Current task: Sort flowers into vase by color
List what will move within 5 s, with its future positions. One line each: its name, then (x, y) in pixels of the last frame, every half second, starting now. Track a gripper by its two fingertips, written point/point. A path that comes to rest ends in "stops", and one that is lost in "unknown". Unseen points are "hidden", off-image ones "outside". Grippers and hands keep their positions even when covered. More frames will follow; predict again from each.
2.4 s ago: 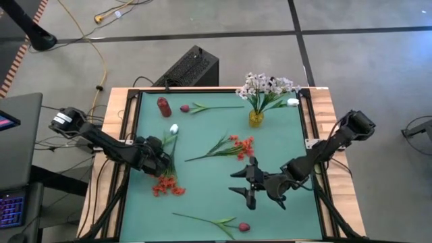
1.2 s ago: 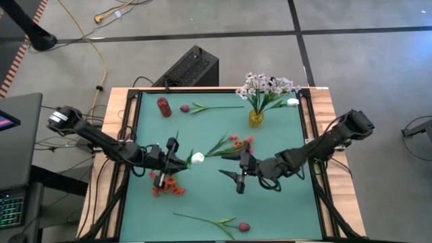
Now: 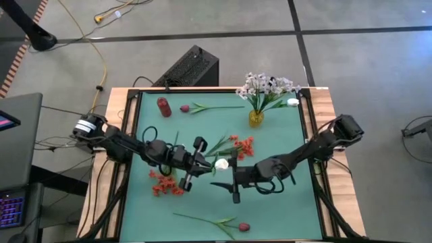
white tulip: (218, 164) (218, 164) (219, 162) (226, 153) (245, 120) (259, 96) (261, 95) (262, 98) (260, 104) (255, 116) (253, 123)
robot's left gripper: (215, 168)/(215, 169) (214, 168)/(214, 169) (214, 167)/(214, 169) (218, 162)/(214, 175) (195, 141)/(196, 155) (186, 137)/(187, 151) (186, 132)/(187, 146) (186, 133)/(188, 146) (187, 133)/(188, 146) (191, 136)/(192, 149) (199, 141)/(200, 154)
robot's right gripper: (210, 182)/(210, 168) (209, 167)/(210, 160) (210, 165)/(210, 165) (219, 160)/(219, 160) (249, 124)/(249, 124) (257, 103)/(257, 103) (258, 100)/(258, 100) (259, 105)/(259, 104) (259, 107)/(261, 106) (256, 113)/(262, 108) (252, 136)/(258, 128)

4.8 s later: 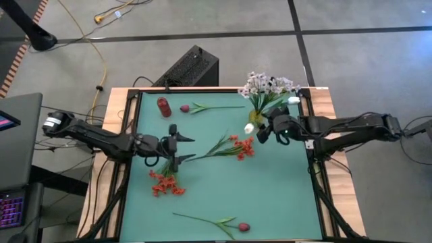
orange flower bunch: (228, 148) (228, 148) (228, 148) (228, 148) (231, 147) (229, 141) (204, 112) (182, 88) (170, 78) (158, 67) (158, 61)
robot's left gripper: (195, 141)/(196, 154) (204, 147)/(203, 159) (209, 151)/(209, 163) (211, 147)/(212, 157) (211, 152)/(211, 154) (211, 149)/(211, 149) (187, 125)/(187, 125) (173, 102)/(173, 102) (161, 98)/(161, 98) (155, 92)/(155, 92) (154, 86)/(154, 86)
robot's right gripper: (253, 123)/(261, 115) (254, 150)/(259, 142) (239, 179)/(243, 169) (237, 182)/(241, 172) (236, 183)/(240, 174) (236, 184)/(240, 174) (235, 181)/(239, 172) (233, 180)/(238, 171) (230, 177)/(235, 167) (228, 171)/(233, 161) (221, 170)/(223, 158)

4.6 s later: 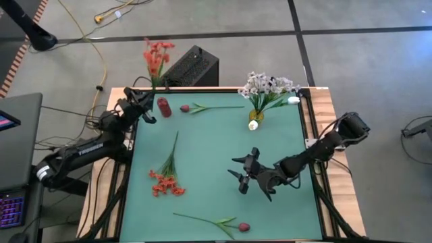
orange flower bunch: (156, 65) (158, 60) (161, 56) (170, 59) (184, 76) (199, 105) (205, 112) (207, 113) (203, 115) (196, 115) (196, 116)
robot's left gripper: (155, 91)/(155, 91) (156, 84)/(156, 84) (161, 81)/(161, 81) (165, 83)/(165, 83) (170, 98)/(170, 98) (184, 121)/(184, 121) (187, 128)/(187, 128) (189, 129)/(189, 130) (187, 122)/(186, 131) (188, 121)/(189, 130) (190, 125)/(190, 129)
robot's right gripper: (228, 170)/(232, 159) (220, 170)/(221, 158) (217, 167)/(215, 155) (216, 159)/(213, 147) (208, 134)/(206, 121) (194, 131)/(192, 119) (194, 129)/(192, 117) (193, 124)/(192, 122) (189, 122)/(189, 121) (185, 125)/(185, 124) (186, 127)/(185, 124)

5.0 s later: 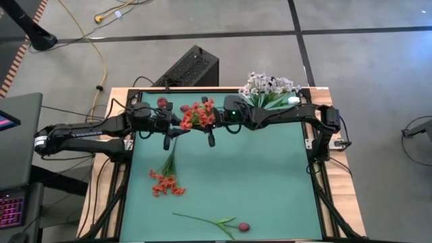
orange flower bunch: (196, 116) (197, 108) (176, 92) (155, 77) (152, 73) (154, 73) (156, 77) (157, 79) (155, 82) stops
robot's left gripper: (190, 125)/(190, 129) (189, 122)/(189, 122) (174, 89)/(174, 89) (162, 85)/(162, 85) (159, 84)/(159, 84) (161, 86)/(161, 86) (162, 92)/(162, 92) (161, 92)/(164, 93) (164, 95)/(170, 99) (150, 96)/(156, 102) (142, 114)/(148, 120)
robot's right gripper: (186, 127)/(185, 124) (198, 135)/(197, 123) (219, 152)/(219, 139) (235, 172)/(236, 158) (234, 177)/(235, 164) stops

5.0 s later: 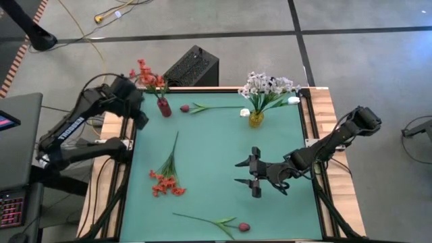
orange flower bunch: (168, 173) (168, 173) (168, 173) (168, 173) (170, 173) (175, 173) (179, 173) (182, 174) (180, 175) (187, 179) (194, 182)
robot's left gripper: (142, 114)/(148, 120) (149, 145)/(151, 152) (170, 152)/(172, 161) (170, 151)/(175, 158) (170, 152)/(175, 157) (172, 155)/(175, 157) (193, 152)/(193, 152) (199, 161)/(199, 161) (199, 163)/(199, 163) (202, 162)/(203, 165) (205, 149)/(205, 156)
robot's right gripper: (235, 180)/(235, 166) (235, 180)/(235, 167) (235, 181)/(235, 168) (236, 182)/(236, 168) (237, 184)/(236, 170) (236, 183)/(236, 169) (232, 184)/(230, 170) (216, 166)/(214, 158) (211, 153)/(209, 147) (211, 157)/(211, 157) (219, 168)/(219, 168)

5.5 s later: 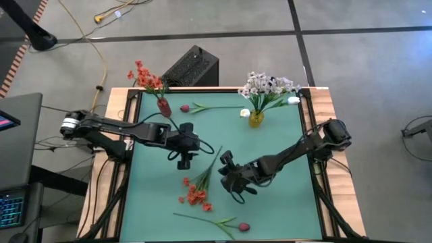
orange flower bunch: (200, 185) (200, 185) (201, 185) (200, 184) (199, 182) (198, 183) (196, 183) (183, 182) (178, 179) stops
robot's left gripper: (198, 146)/(198, 154) (196, 137)/(195, 147) (186, 135)/(188, 144) (188, 133)/(190, 142) (188, 132)/(190, 141) (188, 132)/(190, 141) (187, 127)/(189, 136) (187, 141)/(187, 150) (187, 135)/(188, 144) (186, 130)/(188, 139) (187, 130)/(188, 139)
robot's right gripper: (219, 171)/(219, 169) (214, 159)/(211, 153) (214, 161)/(209, 154) (215, 160)/(211, 155) (215, 162)/(211, 156) (215, 160)/(215, 160) (220, 164)/(219, 164) (196, 149)/(196, 149) (200, 157)/(197, 154) (194, 161)/(191, 156) (195, 158)/(192, 153)

